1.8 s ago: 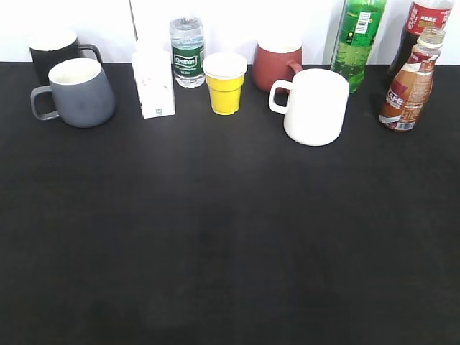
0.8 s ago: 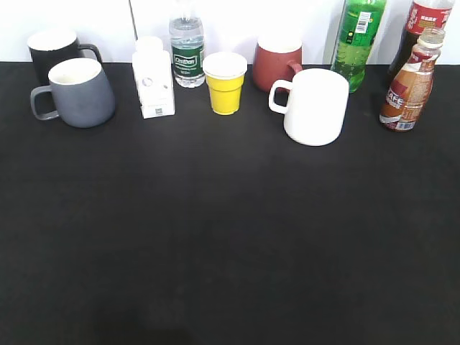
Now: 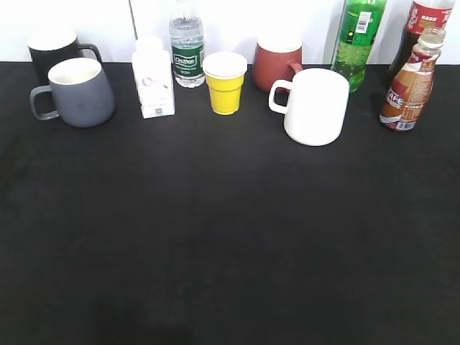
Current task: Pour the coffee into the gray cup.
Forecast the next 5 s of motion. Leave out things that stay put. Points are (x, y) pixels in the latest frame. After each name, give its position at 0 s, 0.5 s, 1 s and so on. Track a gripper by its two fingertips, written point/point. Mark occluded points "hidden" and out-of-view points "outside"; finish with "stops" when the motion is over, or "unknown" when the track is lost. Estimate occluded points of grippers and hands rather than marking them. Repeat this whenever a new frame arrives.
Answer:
gray mug: (78, 93) (78, 93) (76, 91) (77, 99) (81, 89) (139, 108) (189, 129) stops
brown Nescafe coffee bottle: (411, 83) (411, 83) (411, 83) (411, 83) (411, 83) (411, 83) (411, 83) (411, 83) (412, 83) (418, 65) (373, 43)
robot's left gripper: outside (1, 113)/(31, 112) (22, 97)/(49, 96) (46, 97)/(50, 97) (15, 71)/(19, 71) (157, 94)/(161, 96) stops
robot's right gripper: outside outside outside outside outside outside outside (416, 106)/outside (385, 97)/(423, 97) (378, 104)/(408, 102) (386, 39)/(421, 28)

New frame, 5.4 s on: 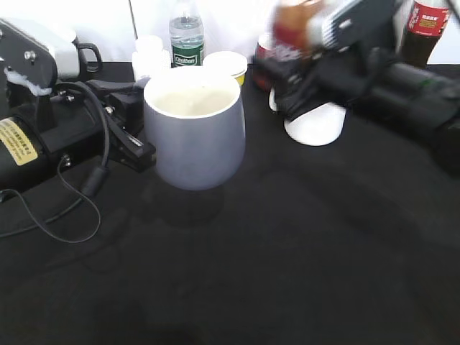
gray mug: (189, 127) (196, 155) stops
brown Nescafe coffee bottle: (299, 31) (270, 50) (267, 50) (267, 52) (266, 54) (264, 55) (264, 55) (263, 56) (261, 57) (261, 56) (276, 40)
robot's left gripper: (157, 92)/(160, 94) (167, 120)/(170, 122) stops
robot's right gripper: (258, 62)/(290, 37) (253, 81)/(275, 38) (267, 54)/(281, 6) (269, 53)/(279, 5) (269, 53)/(279, 4) (270, 52)/(279, 4) (270, 51)/(278, 3) (270, 51)/(278, 3) (268, 51)/(276, 3) (268, 50)/(276, 2) (263, 50)/(282, 2)

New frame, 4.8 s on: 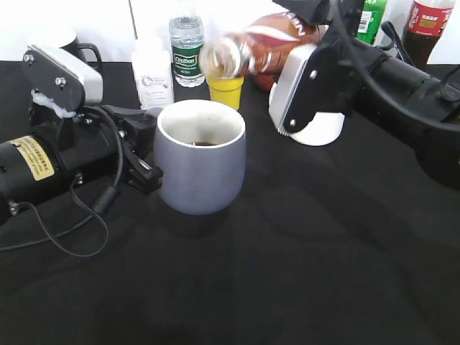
gray mug: (195, 156) (195, 156) (98, 84) (76, 83) (87, 86) stops
brown Nescafe coffee bottle: (267, 46) (295, 26) (298, 25) (298, 25) (298, 25) (298, 25) (298, 25) (326, 7) (443, 10) (416, 57) (407, 68)
robot's left gripper: (165, 120)/(168, 122) (165, 120)/(168, 122) (58, 63)/(62, 64) (35, 77)/(38, 77) (53, 82)/(57, 82) (51, 86)/(65, 87) (31, 93)/(51, 94) outside/(17, 96) outside/(18, 95) outside/(9, 108) outside/(6, 125)
robot's right gripper: (265, 50)/(280, 2) (254, 43)/(290, 18) (255, 49)/(290, 33) (255, 48)/(290, 33) (255, 48)/(290, 33) (256, 48)/(290, 33) (256, 49)/(290, 33) (277, 32)/(314, 21) (428, 18)/outside (381, 87)/(411, 86) (371, 103)/(406, 101)

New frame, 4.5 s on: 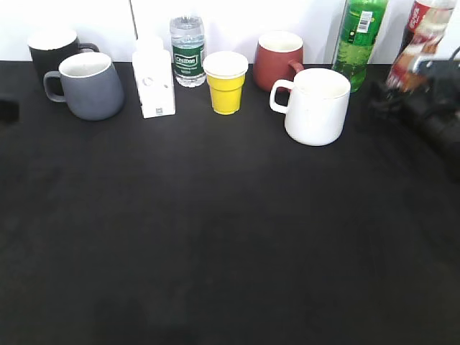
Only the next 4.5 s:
brown Nescafe coffee bottle: (414, 59) (407, 68) (400, 77) stops
robot's left gripper: outside/(9, 111) outside/(6, 125) outside/(6, 124) outside/(4, 180) outside stops
robot's right gripper: (379, 89)/(410, 88) (371, 104)/(407, 102) (411, 136)/(450, 131) (447, 136)/outside outside stops

